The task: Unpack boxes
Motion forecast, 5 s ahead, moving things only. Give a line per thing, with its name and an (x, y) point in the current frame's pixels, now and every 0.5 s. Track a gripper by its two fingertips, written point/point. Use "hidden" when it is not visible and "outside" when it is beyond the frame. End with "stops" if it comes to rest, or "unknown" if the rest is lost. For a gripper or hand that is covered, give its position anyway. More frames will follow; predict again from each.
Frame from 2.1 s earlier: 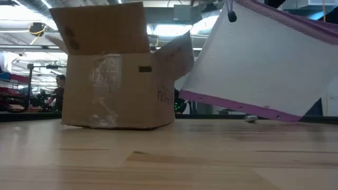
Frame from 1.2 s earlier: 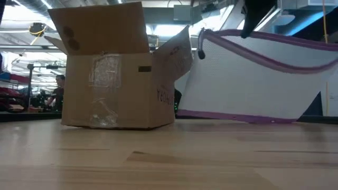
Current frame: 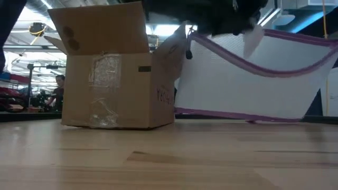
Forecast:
brown cardboard box: (118, 73) (118, 73) (116, 73) (116, 73) (116, 73) (104, 72) stops
white mesh bag with purple zipper: (253, 75) (263, 76) (259, 83) (256, 79) (256, 79) (254, 79) (253, 79) (254, 79) (250, 80) (248, 80) (248, 80)
small pale sachet: (253, 38) (266, 97) (266, 115) (264, 116) (264, 116) (263, 116) stops
robot's left gripper: (252, 27)/(252, 27) (240, 50)/(245, 46) (247, 4)/outside (172, 22)/(177, 11) (146, 79)/(155, 70) (131, 110)/(141, 102) (144, 101)/(144, 101) (151, 43)/(151, 43) outside outside (278, 21)/(278, 21)
robot's right gripper: (234, 34)/(234, 34) (234, 34)/(234, 34) (239, 35)/(239, 35) (241, 37)/(241, 37) (240, 37)/(240, 37) (240, 38)/(240, 38) (239, 38)/(239, 38) (239, 38)/(239, 38) (236, 39)/(236, 39) stops

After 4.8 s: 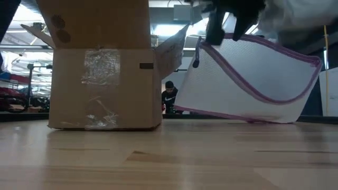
brown cardboard box: (106, 69) (104, 74) (96, 73) (97, 72) (97, 71) (98, 70) (98, 70) (98, 70) (95, 70) (97, 71) (99, 71)
white mesh bag with purple zipper: (248, 80) (248, 81) (249, 82) (254, 86) (259, 89) (263, 92) stops
crumpled white packing paper: (298, 12) (257, 75) (222, 87) (237, 95) (252, 104) (264, 110) stops
robot's left gripper: outside (253, 55)/(253, 55) (224, 69)/(224, 69) (229, 76)/(238, 65) (252, 53)/(274, 25) outside (133, 49)/(142, 44) (101, 74)/(106, 69) (93, 100)/(96, 99) (94, 107)/(93, 106) (94, 113)/(92, 113)
robot's right gripper: (235, 41)/(235, 41) (234, 40)/(234, 40) (231, 39)/(231, 39) (231, 38)/(231, 38) (237, 41)/(237, 41) (247, 63)/(247, 63) (241, 61)/(241, 61) stops

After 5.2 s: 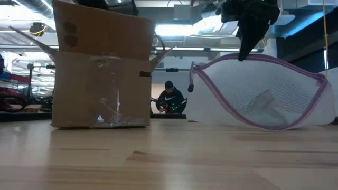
brown cardboard box: (102, 70) (102, 70) (99, 67) (92, 61) (116, 65) (134, 69) (157, 75) (157, 75) (157, 75) (133, 72) (121, 74)
white mesh bag with purple zipper: (260, 92) (261, 92) (262, 92) (263, 92) (261, 92) (261, 93) (261, 93) (262, 93) (268, 93) stops
robot's left gripper: (103, 103)/(103, 103) (106, 87)/(107, 87) (90, 90)/(110, 87) (84, 103)/(113, 101) (114, 106)/(140, 98) (124, 86)/(147, 75) (131, 62)/(150, 48) (142, 56)/(152, 45) (140, 85)/(139, 77) (139, 100)/(122, 98) (130, 106)/(118, 102)
robot's right gripper: (240, 61)/(240, 61) (240, 61)/(240, 61) (246, 63)/(246, 63) (244, 62)/(244, 62) (240, 61)/(240, 61) (241, 61)/(241, 61) (241, 61)/(241, 61) (242, 61)/(242, 61) (246, 62)/(246, 62) (252, 63)/(252, 63) (251, 63)/(251, 63)

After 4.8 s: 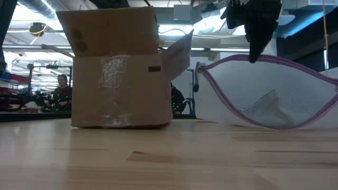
brown cardboard box: (121, 73) (121, 74) (121, 74) (119, 73) (119, 73) (119, 73) (119, 73) (119, 72) (115, 69) (116, 76) (117, 82)
robot's left gripper: (134, 101)/(119, 98) (129, 113)/(117, 110) (129, 113)/(126, 112) (129, 109)/(129, 109) (134, 94)/(134, 94) (137, 62)/(137, 55) (139, 41)/(137, 26) (124, 63)/(120, 47) (129, 44)/(125, 23) (119, 53)/(109, 26) (114, 96)/(101, 76)

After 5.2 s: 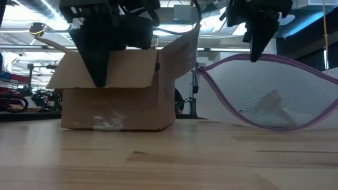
brown cardboard box: (118, 83) (135, 61) (136, 49) (138, 55) (136, 55) (140, 61) (171, 53) (174, 47) (176, 42) (178, 36) (174, 35)
white mesh bag with purple zipper: (270, 93) (271, 93) (275, 93) (276, 93) (278, 93) stops
crumpled white packing paper: (270, 110) (270, 110) (273, 110) (275, 110) (277, 110) (279, 110) stops
robot's left gripper: (112, 99)/(102, 87) (138, 55)/(138, 55) (162, 21)/(162, 21) outside (147, 5)/(147, 5) (154, 14)/(154, 14) outside outside outside outside outside
robot's right gripper: (253, 62)/(253, 62) (254, 62)/(254, 62) (260, 64)/(260, 64) (262, 63)/(262, 63) (265, 64)/(265, 64) (267, 64)/(267, 64) stops

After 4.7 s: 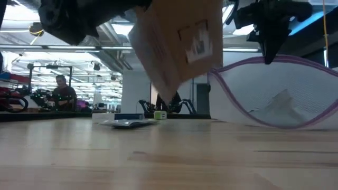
brown cardboard box: (178, 34) (171, 36) (164, 38) (156, 40) (154, 32) (127, 45) (94, 63) (77, 84) (70, 90) (73, 87) (75, 87)
robot's left gripper: outside outside outside (178, 5)/(178, 5) outside (143, 34)/(143, 34) (101, 66)/(101, 66) (68, 95)/(68, 95) (62, 98)/(60, 98) (63, 95)/(64, 95) (76, 65)/(87, 66)

